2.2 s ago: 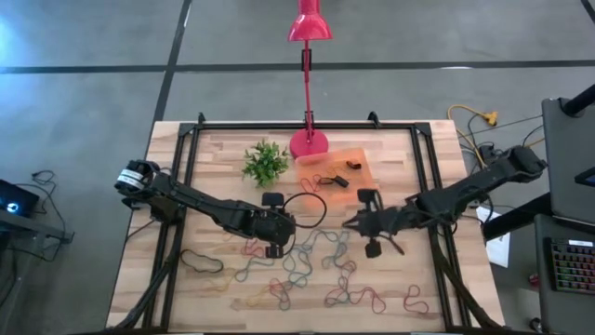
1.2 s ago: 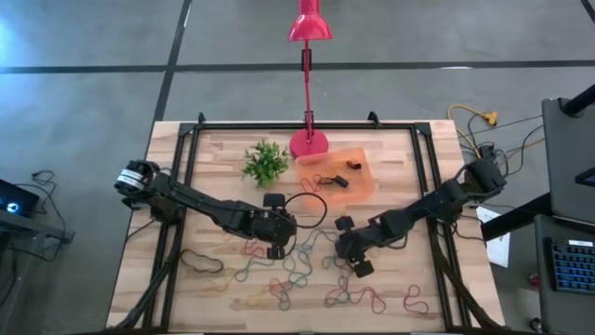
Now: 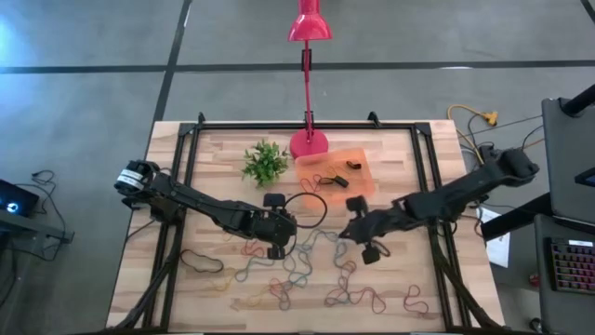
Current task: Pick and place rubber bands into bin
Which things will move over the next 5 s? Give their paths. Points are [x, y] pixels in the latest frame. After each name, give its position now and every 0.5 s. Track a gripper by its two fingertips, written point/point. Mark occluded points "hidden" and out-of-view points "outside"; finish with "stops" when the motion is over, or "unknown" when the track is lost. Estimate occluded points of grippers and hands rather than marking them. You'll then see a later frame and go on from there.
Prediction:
gray rubber band: [341, 241] [354, 195] [347, 171] [348, 178] stops
robot's left gripper: [292, 221]/[292, 230] [292, 221]/[293, 231] [293, 221]/[293, 231] [292, 226]/[292, 236] [270, 242]/[269, 251] [253, 239]/[253, 247] [258, 244]/[258, 253] [256, 246]/[257, 255] [257, 253]/[257, 254] [270, 250]/[270, 250] [286, 251]/[286, 251]
robot's right gripper: [339, 236]/[339, 236] [350, 182]/[350, 182] [352, 160]/[352, 160] [342, 175]/[345, 168] [338, 208]/[337, 200] [338, 214]/[337, 207] stops

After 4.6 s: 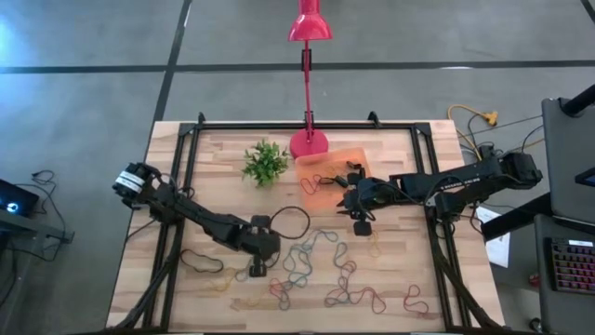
red rubber band: hidden hidden [317, 246] [317, 213] [316, 180] [316, 175] [317, 184] [323, 187] [323, 189] stops
robot's left gripper: [275, 252]/[275, 252] [291, 252]/[291, 252] [314, 236]/[314, 236] [317, 192]/[317, 192] [316, 160]/[316, 160] [315, 161]/[315, 161] [320, 175]/[320, 175] [325, 179]/[325, 179] [327, 178]/[327, 178] [327, 178]/[327, 178] [327, 179]/[328, 184]
robot's right gripper: [337, 213]/[337, 208] [337, 212]/[337, 208] [338, 213]/[337, 209] [347, 232]/[346, 228] [353, 249]/[352, 245] [352, 246]/[351, 243] stops

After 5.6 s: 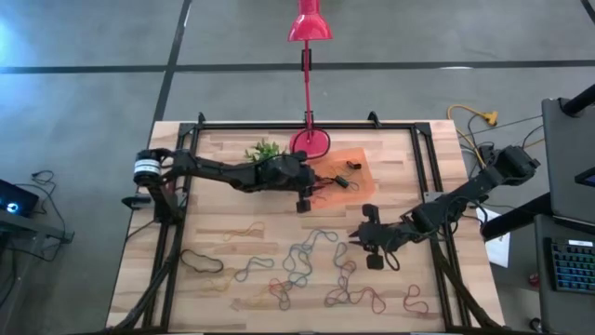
yellow rubber band: [244, 232] [244, 232] [244, 232] [244, 232] hidden hidden [308, 233] [312, 206] [324, 179] [332, 180] [332, 180]
robot's left gripper: [323, 180]/[324, 185] [276, 219]/[276, 224] [244, 230]/[245, 234] [244, 231]/[244, 235] [248, 234]/[248, 235] [276, 238]/[276, 238] [300, 237]/[300, 237] [313, 196]/[313, 196] [319, 173]/[319, 173] [332, 172]/[332, 172] [331, 171]/[333, 177]

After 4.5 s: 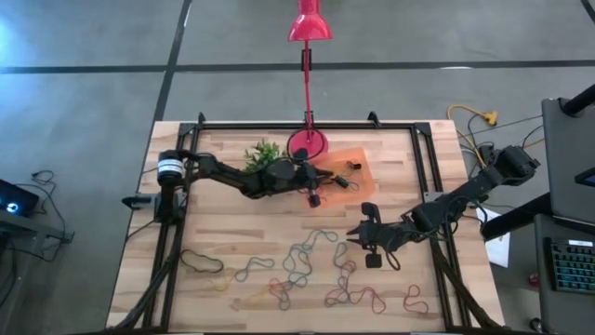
yellow rubber band: hidden hidden [370, 239] [370, 239] [370, 239] hidden hidden hidden hidden [359, 224] [360, 206]
robot's left gripper: [332, 172]/[332, 172] [331, 171]/[333, 177] [321, 185]/[322, 192] [306, 198]/[307, 205] [301, 202]/[301, 209] [301, 203]/[301, 209] [299, 203]/[300, 210] [297, 204]/[298, 211] [299, 204]/[300, 210] stops
robot's right gripper: [347, 239]/[346, 235] [351, 241]/[351, 237] [375, 244]/[376, 241] [374, 237]/[379, 230] [372, 238]/[380, 231] [379, 244]/[387, 237] [368, 235]/[371, 231] [361, 230]/[361, 230] [353, 225]/[353, 225] [356, 216]/[356, 216] [361, 196]/[361, 195]

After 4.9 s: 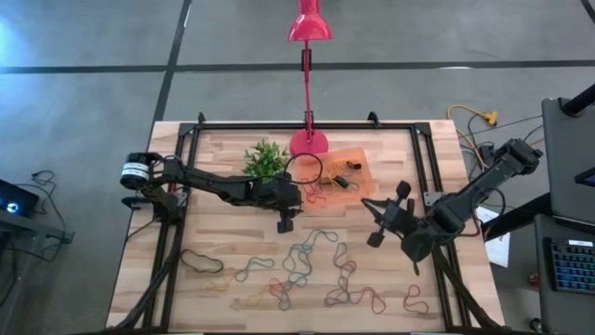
yellow rubber band: [362, 210] [352, 187] [345, 173] [341, 172] stops
black rubber band: [202, 262] [202, 262] [202, 262] [202, 262] [202, 262] [202, 262] [202, 262] [203, 261] [215, 258] [261, 244] [294, 219]
robot's left gripper: [302, 203]/[303, 209] [304, 202]/[304, 209] [304, 204]/[304, 210] [299, 213]/[299, 219] [268, 240]/[268, 246] [233, 248]/[233, 255] [218, 257]/[218, 264] [217, 257]/[218, 263] [237, 252]/[237, 252] [289, 224]/[289, 224] [307, 187]/[307, 187]
robot's right gripper: [361, 199]/[361, 199] [360, 175]/[360, 175] [354, 163]/[354, 163] [348, 166]/[351, 162] [341, 184]/[343, 173] [345, 226]/[342, 216] [351, 251]/[346, 243] [350, 251]/[346, 244] [351, 252]/[347, 245] [348, 249]/[344, 242] [346, 247]/[343, 240]

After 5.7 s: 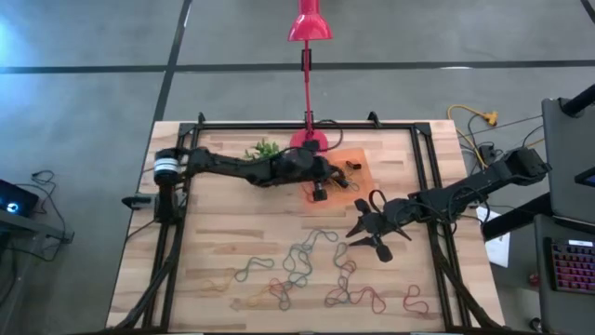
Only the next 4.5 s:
robot's left gripper: [336, 168]/[336, 168] [336, 169]/[336, 169] [338, 173]/[338, 173] [333, 170]/[334, 178] [289, 213]/[289, 220] [261, 250]/[261, 257] [261, 256]/[261, 263] stops
robot's right gripper: [348, 245]/[346, 239] [349, 245]/[347, 240] [349, 245]/[347, 240] [349, 245]/[347, 240] [349, 244]/[347, 240] [349, 244]/[347, 240] [354, 263]/[351, 259] [350, 275]/[347, 269] [344, 268]/[342, 263] [346, 266]/[345, 262]

